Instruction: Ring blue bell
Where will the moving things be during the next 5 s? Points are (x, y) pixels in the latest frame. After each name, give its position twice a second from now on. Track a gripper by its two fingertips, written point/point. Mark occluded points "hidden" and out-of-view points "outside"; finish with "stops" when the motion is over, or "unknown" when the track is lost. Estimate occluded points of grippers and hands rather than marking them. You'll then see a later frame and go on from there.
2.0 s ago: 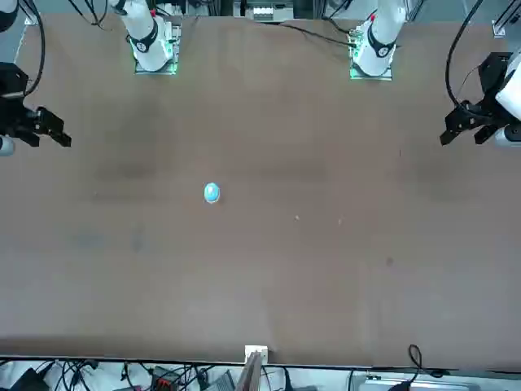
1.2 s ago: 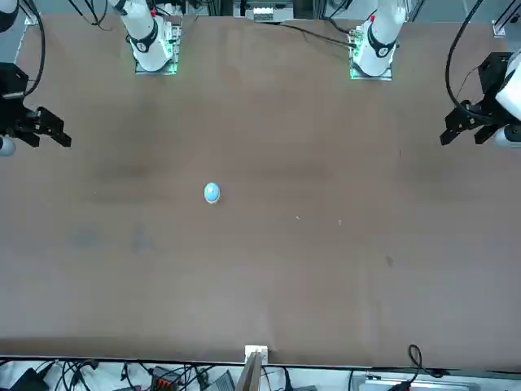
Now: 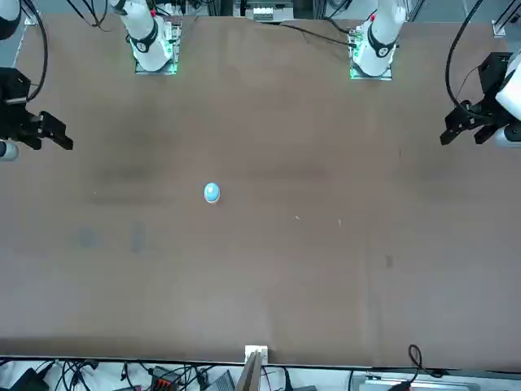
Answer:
left gripper: (72, 150)/(39, 149) (74, 152)/(43, 152) (77, 158)/(60, 158) (74, 160)/(70, 160) (79, 160)/(75, 160) (110, 160)/(106, 159) (158, 170)/(155, 170) (189, 184)/(186, 184) (207, 189)/(204, 189) (209, 192)/(207, 192) (211, 191)/(208, 191)

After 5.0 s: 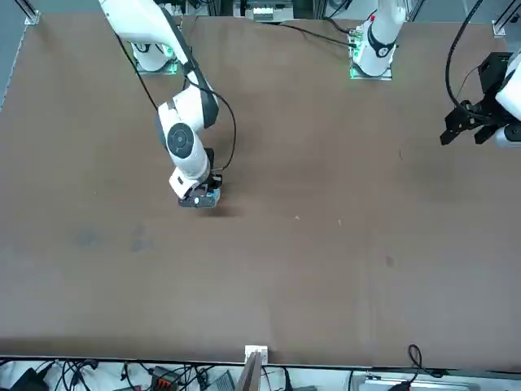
left gripper: (211, 191)/(208, 191) (211, 191)/(209, 191) (212, 191)/(209, 191) (212, 192)/(209, 192) (212, 192)/(209, 192) (212, 190)/(209, 190) (199, 183)/(197, 183) (170, 182)/(167, 181) (126, 182)/(123, 181) (93, 179)/(89, 178) (72, 164)/(45, 163)

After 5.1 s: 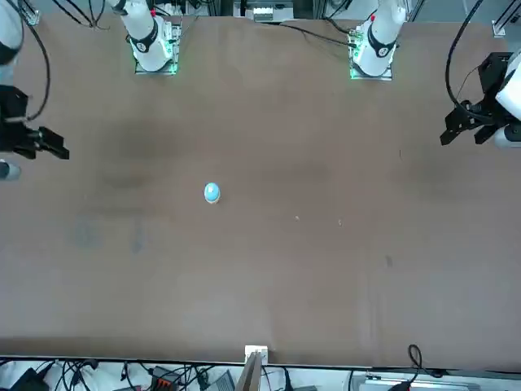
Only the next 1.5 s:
left gripper: (68, 159)/(33, 159) (65, 138)/(30, 138) (67, 134)/(32, 135) (69, 137)/(35, 138)

